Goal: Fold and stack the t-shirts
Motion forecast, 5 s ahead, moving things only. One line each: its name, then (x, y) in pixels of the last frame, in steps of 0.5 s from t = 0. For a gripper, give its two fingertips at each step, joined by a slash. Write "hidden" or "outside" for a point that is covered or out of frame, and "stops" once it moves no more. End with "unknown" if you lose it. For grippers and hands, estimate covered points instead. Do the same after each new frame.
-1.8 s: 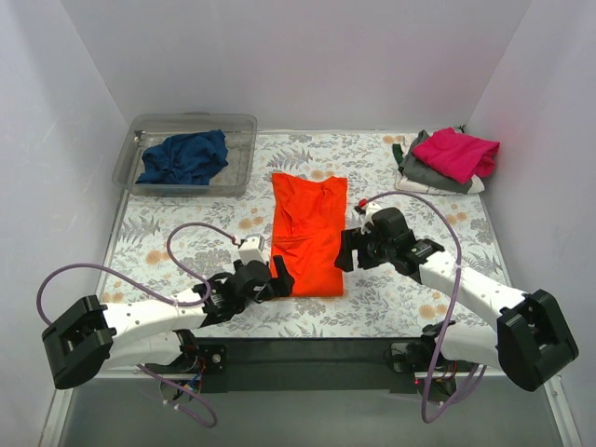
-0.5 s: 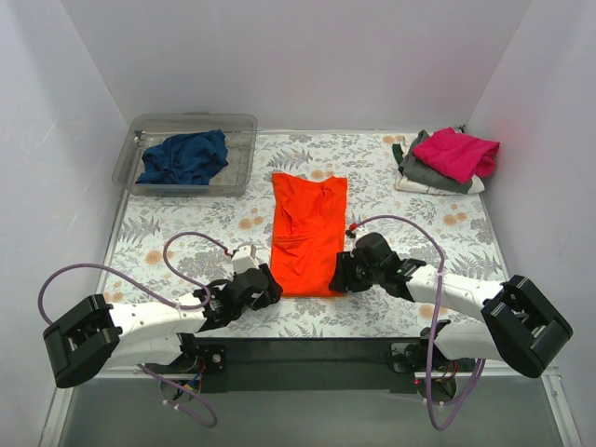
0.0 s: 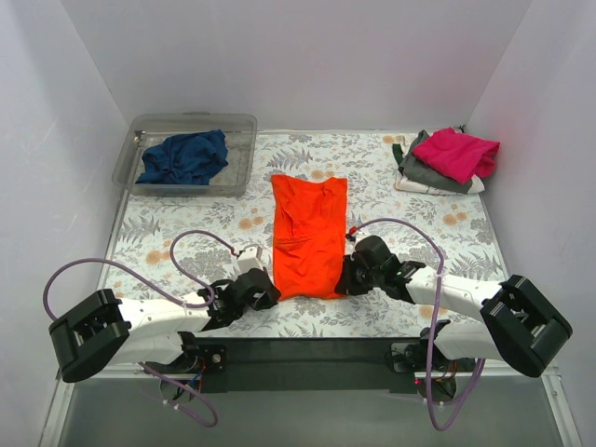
orange t-shirt: (309, 237) (317, 250) (321, 261) (323, 269) (323, 273) (323, 266) (323, 261) (322, 256) (321, 251) (320, 243) (317, 236)
robot's left gripper: (277, 293)/(281, 292) (286, 307)/(290, 307) (293, 313)/(296, 313) (298, 316)/(301, 316) (300, 315)/(303, 317) (299, 282)/(303, 283) (294, 254)/(298, 254) (288, 240)/(291, 240) (284, 233)/(287, 232) (279, 229)/(282, 228) (264, 202)/(282, 195)
robot's right gripper: (335, 289)/(337, 289) (345, 305)/(347, 305) (351, 309)/(353, 308) (359, 312)/(361, 311) (357, 306)/(359, 305) (356, 276)/(359, 274) (353, 248)/(355, 247) (348, 228)/(351, 227) (343, 217)/(345, 216) (338, 211)/(340, 210) (329, 183)/(355, 175)

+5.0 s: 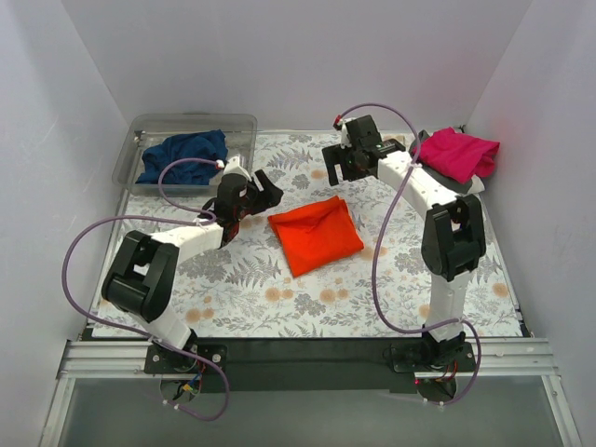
orange t-shirt: (317, 236) (317, 236) (317, 235) (317, 234) (317, 234) (317, 234) (319, 234) (320, 233) (318, 233) (318, 229) (342, 195)
robot's left gripper: (263, 199)/(282, 192) (299, 213)/(316, 212) (317, 230)/(331, 230) (313, 215)/(327, 214) (312, 208)/(325, 207) (298, 206)/(314, 205) (285, 225)/(302, 222) (287, 227)/(305, 225) (289, 226)/(307, 224) (288, 231)/(305, 229) (280, 226)/(299, 225)
robot's right gripper: (330, 182)/(356, 175) (336, 212)/(357, 206) (338, 238)/(357, 233) (339, 242)/(357, 237) (338, 244)/(358, 238) (338, 222)/(361, 218) (341, 223)/(359, 224) (330, 222)/(346, 222) (314, 228)/(327, 226) (321, 230)/(323, 230) (346, 193)/(349, 193)

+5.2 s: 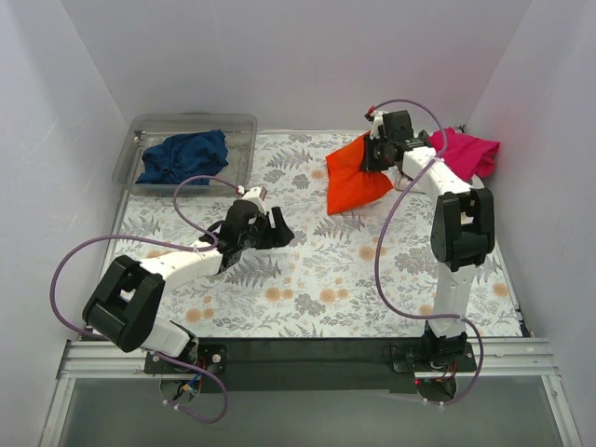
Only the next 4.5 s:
orange t-shirt: (356, 176) (391, 164) (426, 153) (428, 149) (431, 144) (434, 147) stops
robot's left gripper: (274, 236)/(293, 235) (273, 239)/(292, 237) (274, 243)/(293, 241) (274, 244)/(294, 242) (274, 246)/(293, 244) (273, 249)/(292, 246) (273, 249)/(292, 246) (264, 232)/(285, 229) (230, 217)/(253, 211) (220, 220)/(243, 213)
robot's right gripper: (361, 168)/(364, 168) (398, 143)/(401, 143) (431, 143)/(434, 143) (438, 140)/(442, 140) (445, 135)/(448, 136) (448, 140)/(456, 141) (443, 137)/(477, 140) (439, 140)/(476, 144) (410, 170)/(444, 173) (386, 201)/(421, 200)

